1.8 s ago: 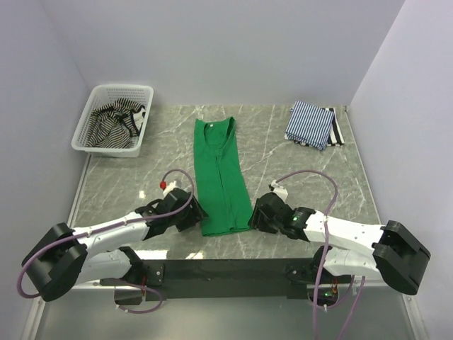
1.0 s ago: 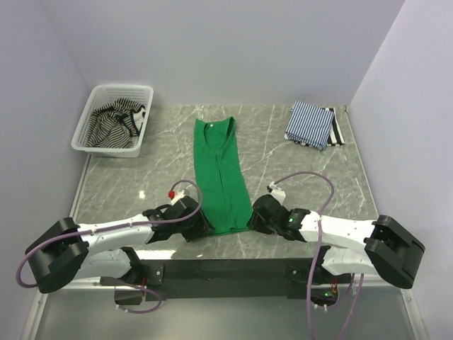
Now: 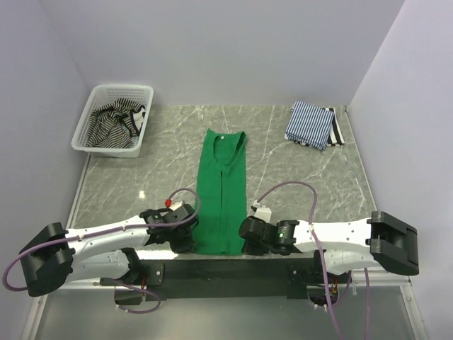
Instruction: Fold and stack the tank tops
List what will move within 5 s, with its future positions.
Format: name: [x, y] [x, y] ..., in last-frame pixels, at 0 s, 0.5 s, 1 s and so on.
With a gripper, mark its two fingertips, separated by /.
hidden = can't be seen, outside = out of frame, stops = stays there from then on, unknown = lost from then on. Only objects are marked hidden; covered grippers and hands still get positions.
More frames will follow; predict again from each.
green tank top: [222, 195] [222, 178] [220, 169] [220, 165] [220, 165] [221, 164] [222, 163] [222, 163] [222, 163] [222, 164] [219, 173]
robot's left gripper: [194, 250]/[194, 250] [199, 199]/[199, 199] [203, 168]/[203, 168] [204, 159]/[204, 159] [207, 156]/[207, 156] [204, 154]/[214, 147] [195, 160]/[204, 155] [191, 191]/[204, 184] [189, 193]/[202, 184] [189, 191]/[197, 185] [192, 197]/[192, 197]
robot's right gripper: [244, 250]/[244, 250] [244, 200]/[244, 200] [242, 178]/[242, 178] [240, 171]/[240, 171] [240, 167]/[240, 167] [238, 161]/[248, 164] [239, 164]/[250, 166] [231, 195]/[241, 195] [233, 200]/[242, 201] [236, 200]/[236, 200] [235, 210]/[235, 210]

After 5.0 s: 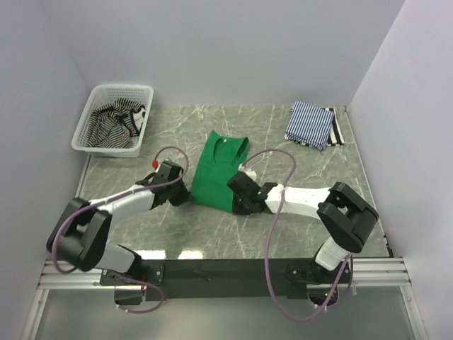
green tank top: [219, 174] [216, 193] [224, 178] [232, 166] [239, 165] [239, 165] [240, 167] [242, 174] [248, 184] [247, 185] [244, 185]
robot's left gripper: [191, 198]/[191, 198] [178, 211]/[178, 211] [198, 159]/[198, 159] [229, 133]/[229, 133] [230, 139]/[241, 132] [235, 147]/[237, 145] [235, 168]/[238, 166] [246, 185]/[252, 181] [234, 154]/[241, 151] [226, 170]/[228, 170] [223, 172]/[223, 172]
robot's right gripper: [234, 212]/[234, 212] [226, 233]/[226, 233] [240, 189]/[240, 189] [261, 170]/[261, 170] [267, 163]/[275, 167] [257, 157]/[264, 159] [259, 166]/[267, 169] [250, 153]/[258, 155] [264, 147]/[275, 152] [256, 204]/[267, 212] [253, 194]/[262, 205]

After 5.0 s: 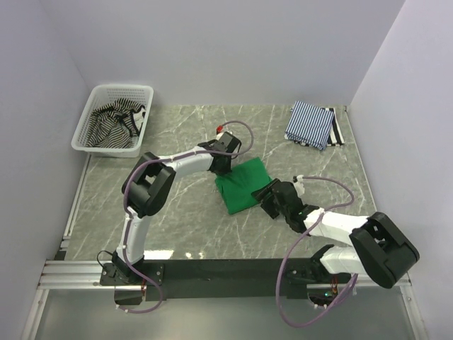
green tank top: [244, 185] [242, 183] [240, 181] [248, 160] [265, 136] [276, 125] [287, 120] [297, 116] [304, 119] [312, 123] [317, 125]
robot's left gripper: [223, 173]/[223, 173] [223, 175]/[223, 175] [221, 179]/[225, 179] [203, 170]/[219, 168] [199, 172]/[216, 171] [199, 176]/[216, 175] stops
robot's right gripper: [253, 194]/[261, 205] [252, 189]/[258, 197] [254, 186]/[254, 186] [258, 156]/[258, 156] [276, 125]/[276, 125] [282, 114]/[282, 114] [292, 110]/[292, 110] [306, 106]/[306, 106] [316, 115]/[317, 115] [326, 124]/[326, 124] [336, 124]/[337, 124]

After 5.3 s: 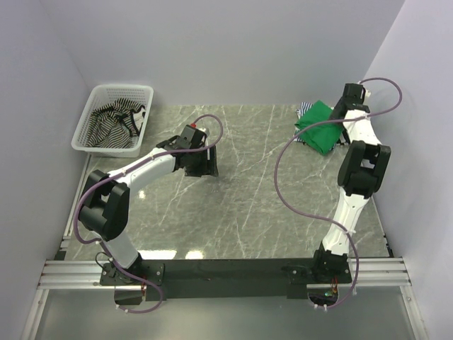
black and white striped tank top: [115, 124] [115, 124] [115, 124] [115, 124] [115, 124] [115, 124] [115, 124] [115, 119] [104, 76] [184, 107] [214, 174]
robot's left gripper: [202, 176]/[218, 175] [202, 176]/[218, 175] [202, 175]/[218, 174] [196, 168]/[212, 166] [133, 115]/[147, 102] [100, 139]/[114, 128] [104, 137]/[110, 133] [105, 120]/[105, 120] [104, 47]/[104, 47] [171, 58]/[171, 58] [179, 167]/[194, 159]
robot's right gripper: [334, 122]/[343, 127] [310, 113]/[321, 117] [288, 127]/[298, 130] [279, 125]/[289, 129] [245, 130]/[256, 132] [234, 156]/[245, 158] [233, 159]/[244, 160] [234, 159]/[243, 160] [234, 157]/[244, 158] [242, 146]/[252, 147] [239, 166]/[250, 167]

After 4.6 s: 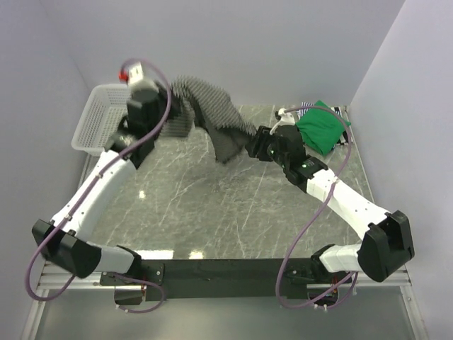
black and white striped tank top: [206, 115] [214, 174] [214, 174] [218, 170] [224, 156] [222, 135] [226, 146] [231, 157] [234, 164] stops
robot's left gripper: [177, 99]/[179, 97] [179, 172]/[192, 164] [183, 198]/[199, 191] [189, 192]/[189, 192] [178, 155]/[178, 155] [173, 152]/[173, 152] [195, 166]/[195, 166] [185, 183]/[199, 178] [176, 169]/[185, 164] [170, 166]/[183, 161] [173, 167]/[181, 165]
robot's right gripper: [246, 146]/[256, 147] [231, 179]/[242, 179] [231, 197]/[243, 197] [247, 191]/[247, 191] [273, 128]/[273, 128] [275, 104]/[275, 104] [290, 84]/[290, 84] [262, 127]/[275, 129] [241, 179]/[252, 179] [222, 203]/[233, 201] [218, 203]/[229, 201]

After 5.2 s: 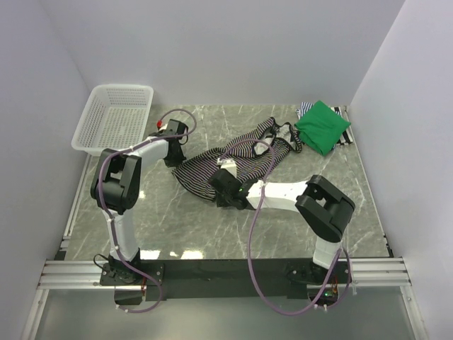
black and white striped tank top: [234, 164] [243, 166] [248, 168] [248, 169] [249, 170] [242, 170] [231, 168] [225, 168] [224, 165] [227, 162] [229, 159]
robot's left gripper: [177, 165]/[177, 165] [171, 151]/[171, 151] [193, 196]/[205, 194] [193, 202]/[204, 201] [202, 202]/[202, 202] [201, 155]/[201, 155] [198, 141]/[198, 141] [207, 122]/[207, 122] [245, 114]/[245, 114] [229, 114]/[229, 114] [170, 121]/[170, 121]
robot's right gripper: [219, 200]/[227, 198] [243, 189]/[243, 189] [254, 199]/[254, 199] [255, 201]/[255, 201] [259, 207]/[259, 207] [258, 214]/[268, 213] [248, 214]/[258, 215] [230, 207]/[241, 209] [231, 194]/[241, 198] [249, 166]/[260, 171] [233, 180]/[244, 182]

